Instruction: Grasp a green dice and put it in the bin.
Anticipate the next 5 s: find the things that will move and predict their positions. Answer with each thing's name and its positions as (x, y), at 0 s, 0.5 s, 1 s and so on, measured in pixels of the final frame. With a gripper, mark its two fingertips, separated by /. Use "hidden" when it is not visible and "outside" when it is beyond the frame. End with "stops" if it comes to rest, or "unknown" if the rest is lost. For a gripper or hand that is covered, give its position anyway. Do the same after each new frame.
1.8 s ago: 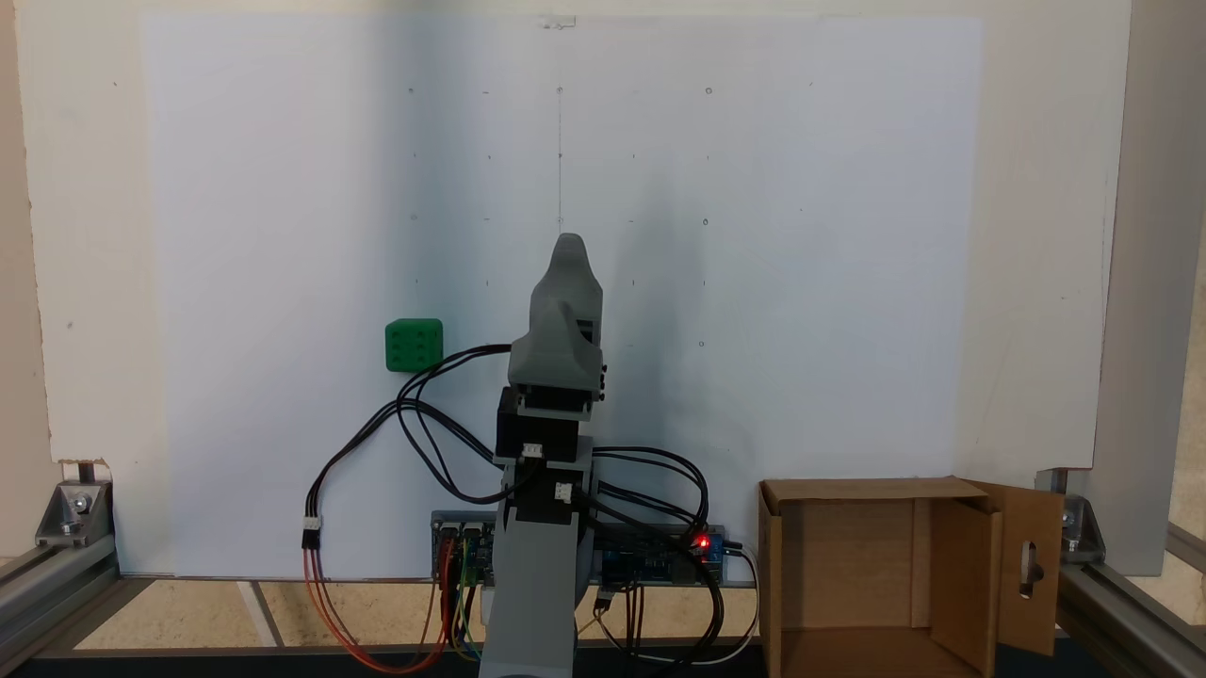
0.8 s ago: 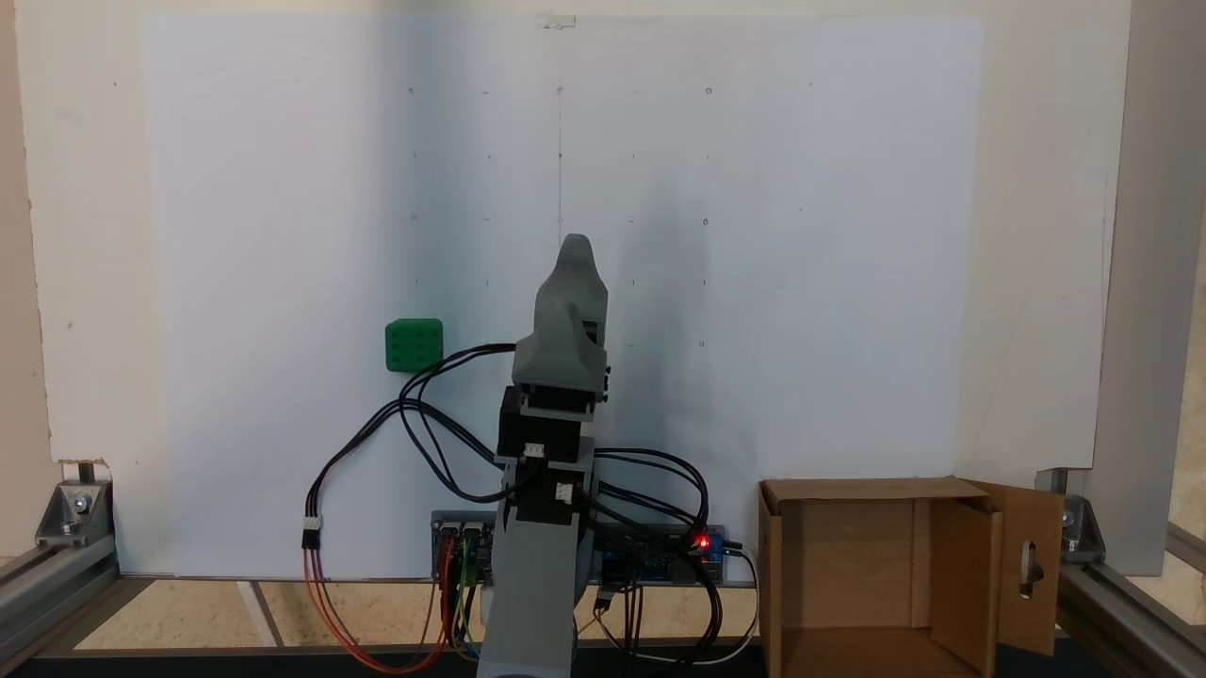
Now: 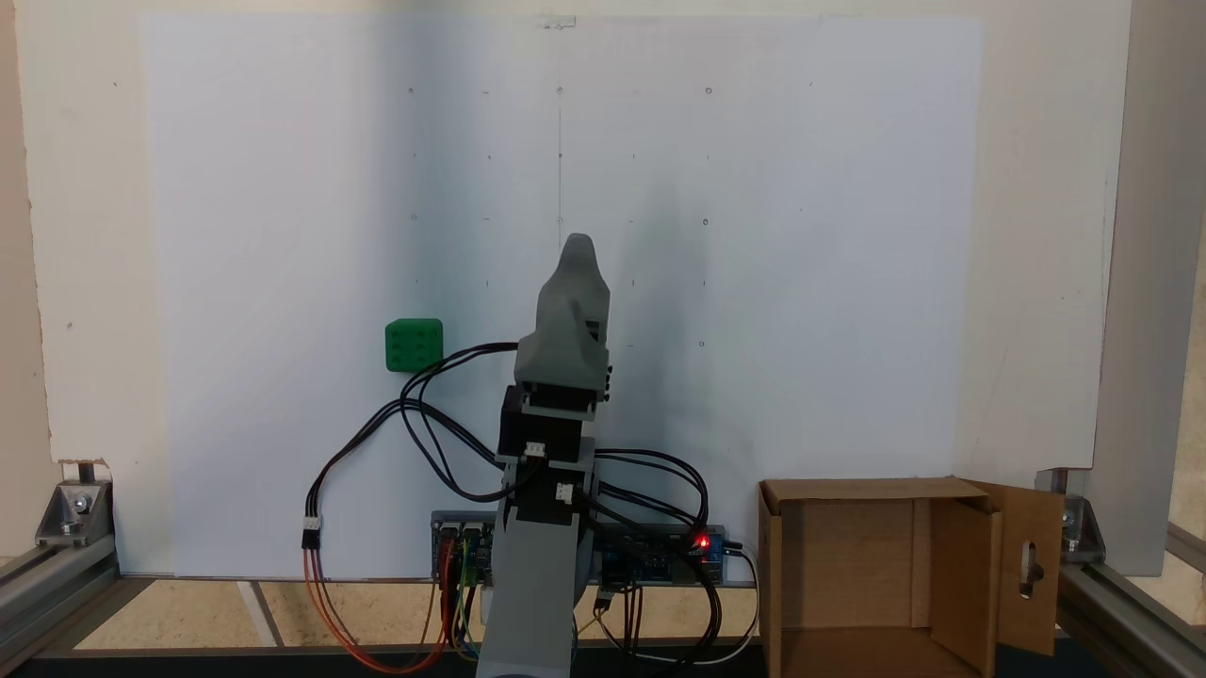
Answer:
gray robot gripper: (575, 301)/(579, 237) (579, 190)/(588, 185) (498, 234)/(507, 243) (418, 277)/(426, 301) (384, 318)/(401, 380) (374, 312)/(394, 380) (364, 305)/(387, 379) (360, 298)/(383, 377) (359, 292)/(380, 375) (368, 286)/(386, 371) (384, 285)/(396, 369)

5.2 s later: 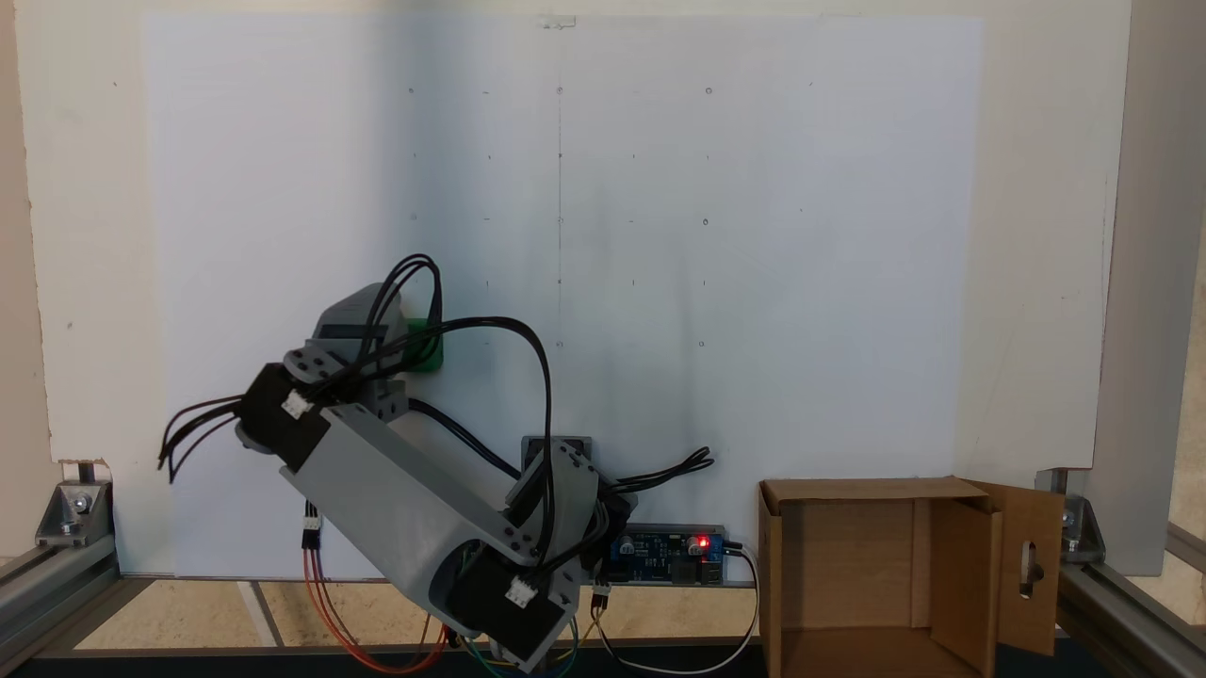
green dice: (415, 345) (415, 345) (415, 345) (415, 345) (415, 345) (415, 345) (415, 345) hidden hidden hidden (646, 228)
gray robot gripper: (390, 286)/(399, 369) (399, 285)/(406, 369) (410, 290)/(412, 369) (414, 288)/(416, 369) (421, 290)/(419, 371) (421, 288)/(419, 370) (420, 285)/(419, 369) (425, 308)/(418, 369) (430, 304)/(421, 357) (533, 262)/(507, 316) (660, 213)/(614, 268)

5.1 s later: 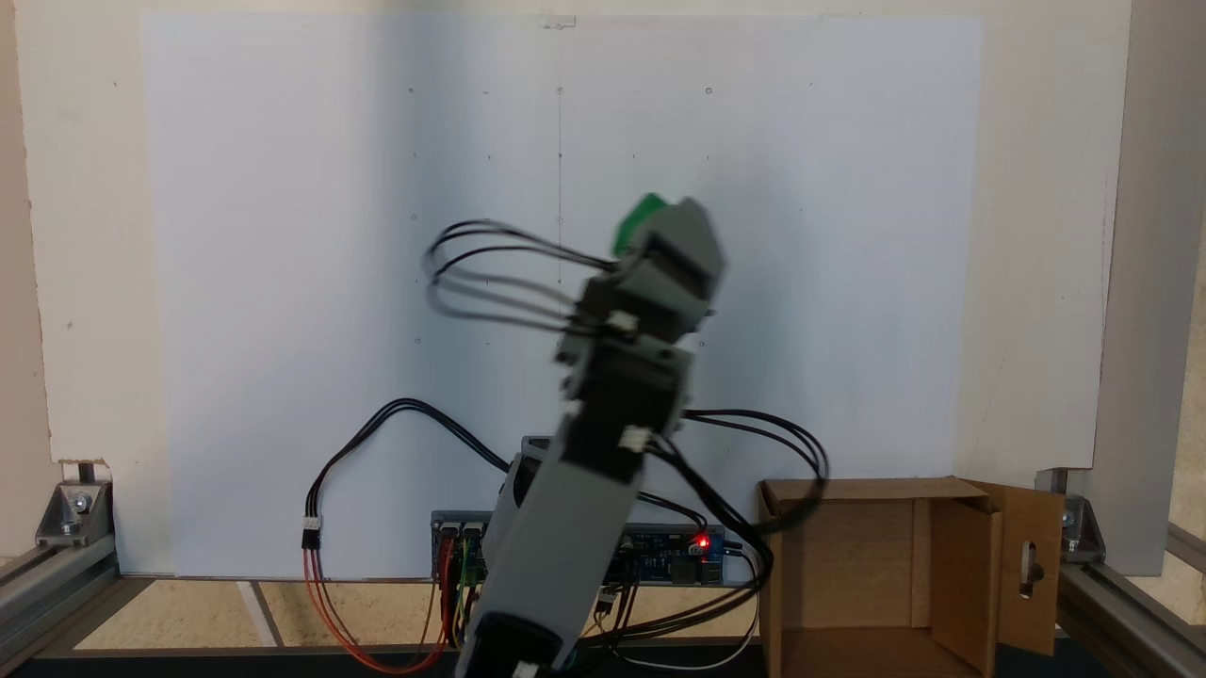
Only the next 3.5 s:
green dice: (646, 228) (744, 387) (842, 546) (878, 555) (899, 525) stops
gray robot gripper: (686, 203)/(635, 258) (781, 376)/(723, 407) (876, 549)/(811, 556) (893, 410)/(848, 424) (889, 192)/(871, 222) (579, 185)/(577, 200) (573, 228)/(573, 239) (567, 230)/(567, 226)

